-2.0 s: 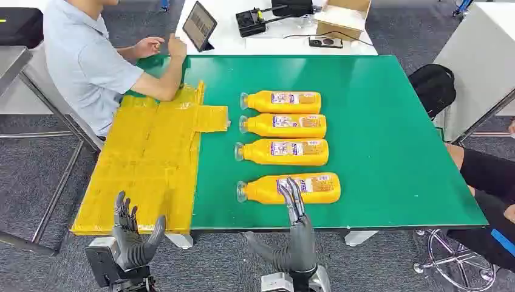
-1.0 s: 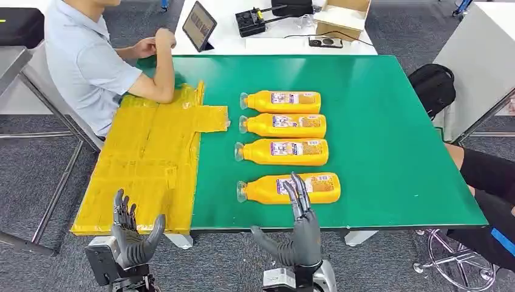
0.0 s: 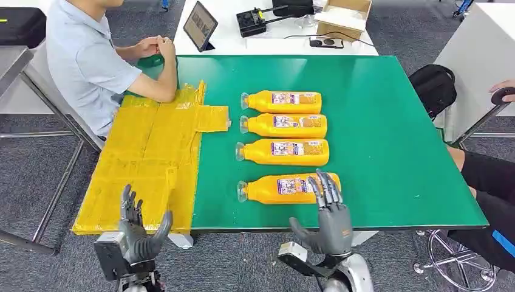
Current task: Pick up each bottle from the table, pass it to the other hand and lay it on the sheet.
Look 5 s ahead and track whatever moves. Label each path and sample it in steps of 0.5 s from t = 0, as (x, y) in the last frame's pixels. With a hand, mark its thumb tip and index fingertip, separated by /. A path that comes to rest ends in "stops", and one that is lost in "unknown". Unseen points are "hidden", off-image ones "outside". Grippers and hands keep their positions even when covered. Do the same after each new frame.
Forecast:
orange detergent bottle: (291, 189) (291, 189) (291, 189) (288, 186) (285, 183) (278, 184) (263, 192) (262, 178) (246, 174) (213, 184) (199, 189)
left robot hand: (170, 211)/(129, 185) (184, 207)/(145, 178) (194, 207)/(156, 174) (198, 206)/(161, 173) (200, 205)/(164, 172) (198, 206)/(162, 174) (191, 209)/(153, 179) (194, 216)/(163, 179) (199, 219)/(173, 178) (200, 215)/(177, 179) (209, 213)/(183, 177)
right robot hand: (292, 218)/(310, 177) (318, 208)/(327, 166) (316, 205)/(328, 165) (312, 203)/(321, 165) (307, 200)/(311, 165) (300, 203)/(302, 169) (288, 214)/(291, 179) (282, 205)/(293, 170) (263, 202)/(277, 164) (232, 211)/(242, 168) (218, 218)/(225, 172)

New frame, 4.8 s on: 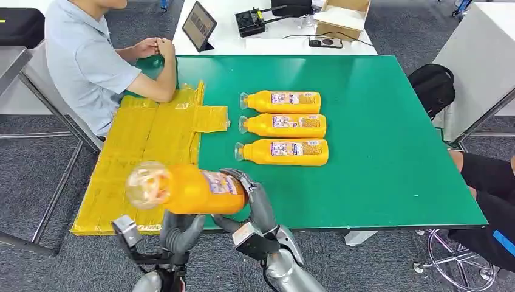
orange detergent bottle: (193, 190) (209, 187) (206, 186) (202, 192) (204, 194) (206, 194) (206, 193) (205, 191) (199, 198) (198, 198) (186, 188)
left robot hand: (201, 213)/(179, 179) (221, 214)/(189, 174) (220, 210)/(184, 169) (221, 211)/(195, 161) (222, 213)/(198, 160) (223, 213)/(198, 160) (223, 212)/(198, 160) (223, 211)/(198, 161) (226, 212)/(196, 162) (227, 211)/(212, 176) (212, 198)/(186, 171)
right robot hand: (214, 216)/(220, 170) (223, 221)/(231, 174) (221, 224)/(227, 179) (222, 228)/(222, 182) (223, 227)/(225, 182) (224, 227)/(227, 181) (224, 227)/(227, 182) (224, 227)/(226, 182) (220, 231)/(220, 191) (220, 231)/(219, 191) (215, 234)/(218, 187)

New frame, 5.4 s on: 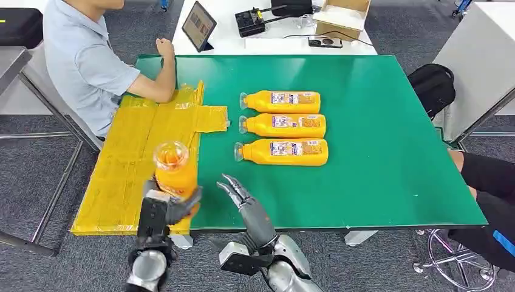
orange detergent bottle: (177, 179) (160, 160) (147, 150) (155, 159) (161, 166) (164, 169) (164, 169) (164, 169) (164, 169) (162, 169) (155, 139)
orange detergent bottle: (283, 152) (283, 152) (283, 152) (283, 152) (283, 152) (283, 152) (284, 152) (289, 160) (290, 188) stops
black smartphone: hidden hidden hidden hidden (139, 31) (168, 33) (176, 52) (182, 59) (185, 56) (178, 58) (173, 57)
left robot hand: (200, 188)/(165, 168) (176, 174)/(158, 148) (154, 165)/(159, 132) (159, 177)/(171, 141) (166, 183)/(179, 143) (174, 179)/(183, 138) (180, 174)/(183, 128) (174, 174)/(169, 127) (156, 187)/(117, 152) (158, 191)/(117, 155) (167, 191)/(127, 156)
right robot hand: (211, 237)/(217, 183) (218, 235)/(217, 182) (224, 232)/(216, 182) (226, 232)/(216, 184) (227, 231)/(217, 183) (227, 230)/(218, 182) (224, 231)/(215, 184) (234, 230)/(232, 183) (290, 221)/(319, 173) (308, 211)/(330, 165) (316, 202)/(329, 158)
person's right hand: (159, 44)/(156, 39) (158, 44)/(156, 39) (158, 44)/(156, 39) (158, 44)/(156, 39) (169, 45)/(171, 43) (205, 70)/(211, 74) (245, 125)/(249, 134) (264, 159)/(253, 172) (261, 186)/(249, 195) (219, 160)/(224, 177) (192, 125)/(201, 145)
person's left hand: outside outside outside outside (135, 24)/(139, 32) (166, 25)/(173, 35) (173, 40)/(179, 50) (176, 51)/(181, 60) (177, 51)/(179, 63) (176, 50)/(178, 61) (174, 46)/(177, 56)

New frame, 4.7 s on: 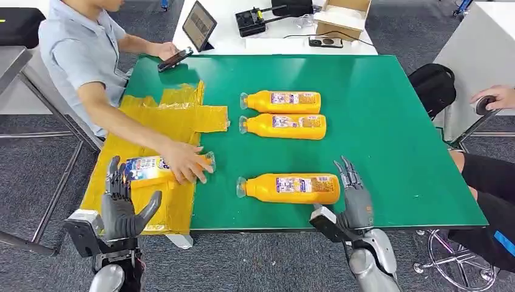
orange detergent bottle: (161, 169) (150, 119) (161, 89) stops
orange detergent bottle: (290, 188) (289, 185) (284, 181) (278, 175) (278, 165) (279, 154) (245, 170) (200, 198) (196, 201) (191, 196) (159, 175)
black smartphone: (175, 59) (171, 56) (165, 58) stops
left robot hand: (159, 192)/(117, 156) (171, 190)/(134, 156) (176, 186)/(140, 153) (178, 188)/(143, 154) (187, 195)/(153, 158) (198, 204)/(164, 163) (212, 210)/(179, 162) (225, 214)/(195, 161) (223, 210)/(206, 170) (218, 203)/(204, 171) (185, 181)/(154, 161)
right robot hand: (315, 207)/(334, 161) (317, 198)/(326, 156) (307, 197)/(308, 159) (299, 189)/(300, 160) (297, 186)/(304, 155) (295, 183)/(310, 149) (269, 197)/(282, 159) (233, 220)/(238, 176) (223, 229)/(227, 183) (220, 234)/(221, 184) (231, 235)/(225, 185)
person's right hand: (203, 149)/(213, 170) (185, 109)/(193, 127) (192, 84)/(198, 97) (195, 102)/(199, 112) (196, 105)/(199, 114) stops

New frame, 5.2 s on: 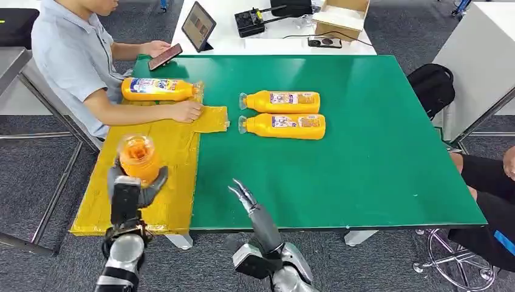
orange detergent bottle: (139, 164) (142, 165) (146, 168) (150, 170) (153, 170) (152, 169) (151, 169) (150, 169) (151, 155) (154, 120) (155, 111)
orange detergent bottle: (284, 126) (284, 126) (284, 126) (284, 126) (284, 126) (283, 140) (281, 174) (280, 195) stops
left robot hand: (165, 168)/(122, 155) (153, 179)/(148, 145) (154, 183)/(157, 149) (169, 187)/(171, 149) (189, 183)/(178, 137) (164, 167)/(135, 128) (106, 159)/(57, 133) (75, 158)/(14, 138) (84, 164)/(26, 143) (113, 164)/(60, 139) (139, 170)/(89, 142)
right robot hand: (238, 235)/(229, 186) (235, 233)/(229, 189) (236, 237)/(226, 193) (239, 240)/(226, 196) (242, 239)/(230, 194) (241, 232)/(241, 184) (234, 216)/(257, 161) (237, 201)/(278, 144) (246, 192)/(293, 140) (252, 195)/(297, 144) (269, 198)/(308, 150)
person's right hand: (199, 104)/(201, 113) (198, 104)/(200, 113) (198, 104)/(201, 113) (200, 105)/(202, 114) (210, 101)/(214, 109) (230, 114)/(231, 122) (243, 164)/(234, 173) (234, 177)/(226, 194) (197, 140)/(201, 164) (182, 113)/(187, 127) (177, 119)/(181, 129)

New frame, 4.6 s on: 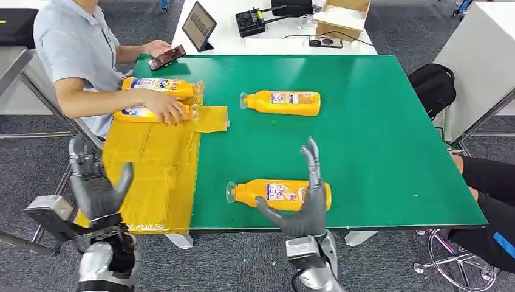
orange detergent bottle: (280, 194) (280, 194) (280, 194) (280, 194) (279, 192) (278, 190) (276, 188) (276, 182) (276, 176) (278, 163) (273, 161)
left robot hand: (129, 164)/(77, 137) (143, 172)/(94, 144) (157, 180)/(110, 151) (170, 184)/(127, 151) (178, 186)/(136, 153) (181, 187)/(143, 155) (183, 189)/(148, 156) (179, 187)/(143, 155) (176, 186)/(140, 154) (205, 204)/(177, 163) (245, 236)/(228, 178)
right robot hand: (257, 198)/(303, 148) (273, 198)/(309, 151) (288, 199)/(316, 154) (292, 212)/(304, 168) (287, 212)/(295, 171) (285, 209)/(292, 169) (285, 206)/(290, 166) (287, 200)/(292, 166) (288, 195)/(295, 166) (287, 190)/(301, 158) (278, 186)/(295, 153)
person's right hand: (182, 106)/(187, 118) (175, 124)/(179, 134) (168, 142)/(172, 150) stops

